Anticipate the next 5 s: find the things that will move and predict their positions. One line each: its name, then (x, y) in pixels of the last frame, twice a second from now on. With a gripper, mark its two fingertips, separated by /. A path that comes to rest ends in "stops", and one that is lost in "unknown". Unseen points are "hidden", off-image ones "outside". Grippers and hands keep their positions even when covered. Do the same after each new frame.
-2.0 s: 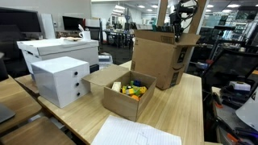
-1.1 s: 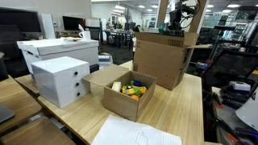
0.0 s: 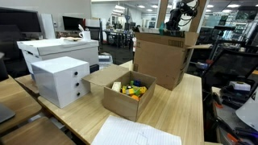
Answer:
gripper: (171, 38)/(171, 38) (170, 40)/(170, 40) (170, 41)/(169, 41) (169, 41)/(169, 41) (174, 41)/(170, 40) (174, 37)/(169, 38) (175, 35)/(171, 38) (176, 35)/(172, 38) (176, 33)/(173, 37) stops

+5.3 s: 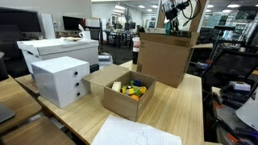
gripper: (178, 32)/(174, 36) (178, 35)/(174, 38) (178, 36)/(174, 39) (177, 35)/(172, 38) (176, 32)/(171, 35) (175, 31)/(171, 34) (176, 31)/(171, 33) (177, 31)/(172, 34) (177, 33)/(172, 35) (177, 36)/(172, 38) (176, 38)/(171, 39)

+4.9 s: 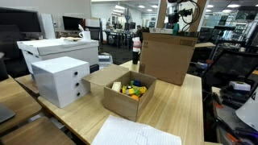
large cardboard box: (168, 57) (168, 56) (168, 56) (171, 56) (171, 56) (171, 56) (171, 56) (171, 55) (172, 56) stops
gripper: (176, 38)/(171, 39) (176, 39)/(171, 40) (176, 39)/(171, 40) (175, 37)/(170, 38) (174, 34)/(169, 35) (175, 34)/(170, 35) (176, 35)/(171, 36) (176, 38)/(170, 39) (175, 41)/(170, 41) (171, 41)/(166, 41) (167, 32)/(162, 31)

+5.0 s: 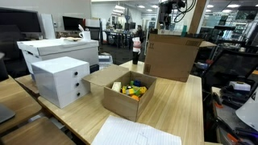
gripper: (167, 32)/(162, 31) (162, 32)/(159, 30) (159, 40)/(158, 39) (161, 43)/(161, 44) (159, 36)/(161, 39) (163, 50)/(166, 54) (159, 67)/(160, 73) (150, 79)/(148, 87) (136, 84)/(130, 92) (129, 92)/(120, 102) (128, 101)/(120, 113)

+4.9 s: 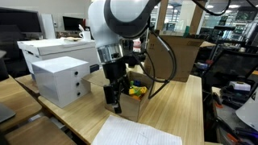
small cardboard box of toy blocks: (129, 95) (130, 94) (131, 91) (135, 85) (139, 71) (144, 57) (146, 43) (145, 29) (144, 15) (145, 9) (146, 9)
gripper: (128, 100)/(119, 112) (128, 104)/(123, 111) (128, 101)/(127, 102) (133, 95)/(132, 97) (137, 78)/(136, 79) (141, 57)/(140, 57) (142, 43)/(141, 43) (137, 19)/(135, 19) (135, 0)/outside outside outside

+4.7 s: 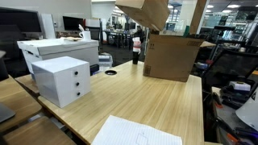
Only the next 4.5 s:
small cardboard box of toy blocks: (146, 9) (146, 9) (146, 6) (146, 3) (147, 0) (149, 2) (152, 4) (157, 9) (158, 12) (158, 15)
gripper: outside outside outside outside outside outside outside outside (151, 3)/(150, 2) (152, 5)/(151, 3)

